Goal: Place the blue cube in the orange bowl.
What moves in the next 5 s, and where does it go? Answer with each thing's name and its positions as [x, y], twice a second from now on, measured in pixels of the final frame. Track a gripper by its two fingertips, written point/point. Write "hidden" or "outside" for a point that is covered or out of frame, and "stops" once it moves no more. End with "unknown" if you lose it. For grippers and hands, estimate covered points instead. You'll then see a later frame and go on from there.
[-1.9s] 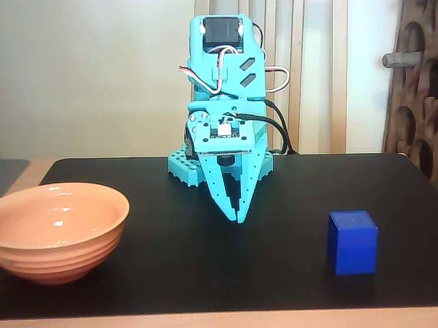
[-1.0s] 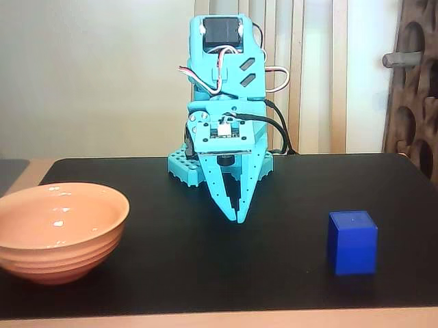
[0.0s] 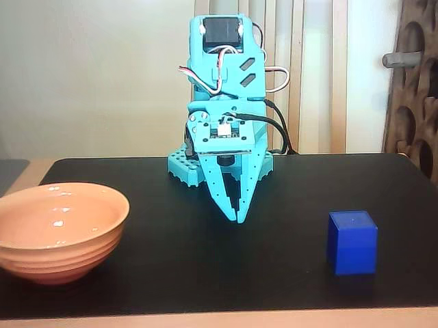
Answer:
gripper: [237, 222]/[237, 222] [237, 222]/[237, 222] [237, 222]/[237, 222] [237, 225]/[216, 225] [237, 224]/[178, 226] [237, 222]/[167, 224] [237, 222]/[167, 224] [238, 221]/[166, 223] [239, 190]/[164, 192] [243, 158]/[161, 161] [265, 152]/[180, 158]

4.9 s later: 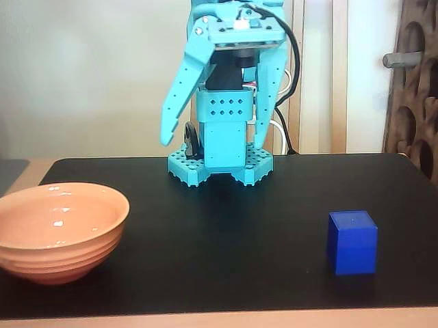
gripper: [257, 153]/[173, 158] [301, 147]/[216, 157] [360, 152]/[280, 171] [391, 159]/[315, 182] [404, 173]/[325, 198] [405, 185]/[326, 210] [399, 199]/[320, 224] [385, 216]/[306, 236] [371, 234]/[292, 249] [377, 242]/[298, 257] [377, 246]/[299, 261]

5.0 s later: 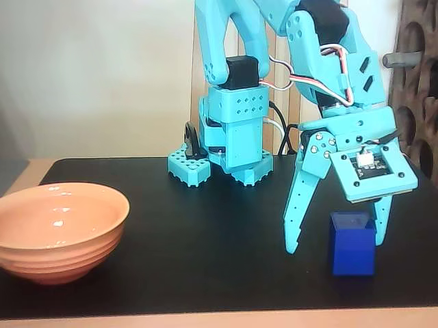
blue cube: [352, 243] [354, 244] [355, 244] [358, 243] [360, 243] [360, 243] [359, 238] stops
gripper: [377, 246]/[299, 261] [378, 249]/[331, 258] [378, 249]/[338, 257] [382, 244]/[341, 253] [382, 244]/[341, 253] [382, 244]/[342, 253] [390, 232]/[349, 243] [407, 197]/[365, 212] [391, 212]/[349, 225] [390, 212]/[328, 230] [387, 215]/[324, 234]

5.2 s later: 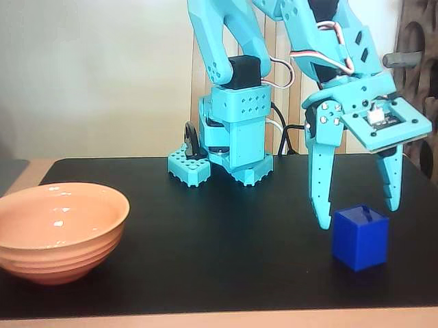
blue cube: [360, 237] [362, 235] [362, 235] [362, 235] [362, 234] [363, 234] [368, 228] [383, 195] [361, 148] [272, 113] [162, 88]
gripper: [394, 214]/[333, 234] [401, 215]/[342, 235] [395, 218]/[336, 237] [383, 231]/[323, 247] [383, 232]/[341, 243] [382, 233]/[348, 241] [386, 228]/[351, 238] [402, 189]/[366, 203] [384, 147]/[344, 165] [301, 114]/[259, 132] [192, 93]/[151, 105]

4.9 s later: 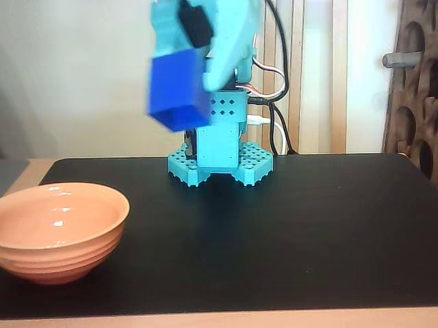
blue cube: [179, 90] [94, 84] [49, 124] [43, 168] [33, 184] [33, 196] [36, 209] [41, 218] [46, 223] [52, 228] [51, 225]
gripper: [211, 95]/[169, 108] [125, 90]/[88, 98] [65, 129]/[35, 128] [69, 182]/[41, 178] [43, 185]/[20, 179] [55, 213]/[32, 205] [54, 223]/[31, 214] [63, 230]/[40, 221] [70, 239]/[48, 229] [72, 240]/[42, 228] [73, 238]/[31, 221]

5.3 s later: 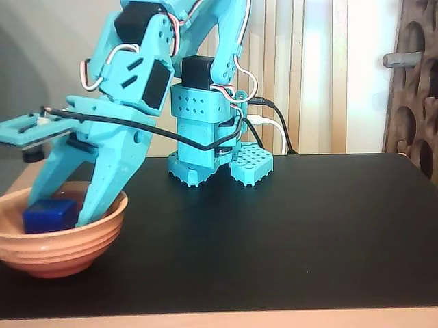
gripper: [74, 238]/[31, 221] [63, 220]/[19, 205] [51, 161]/[0, 152] [120, 107]/[46, 108] [247, 109]/[160, 121] [295, 133]/[215, 147] [285, 173]/[213, 183] [269, 203]/[200, 211] [243, 213]/[176, 215] [238, 229]/[173, 230] [238, 229]/[173, 231]

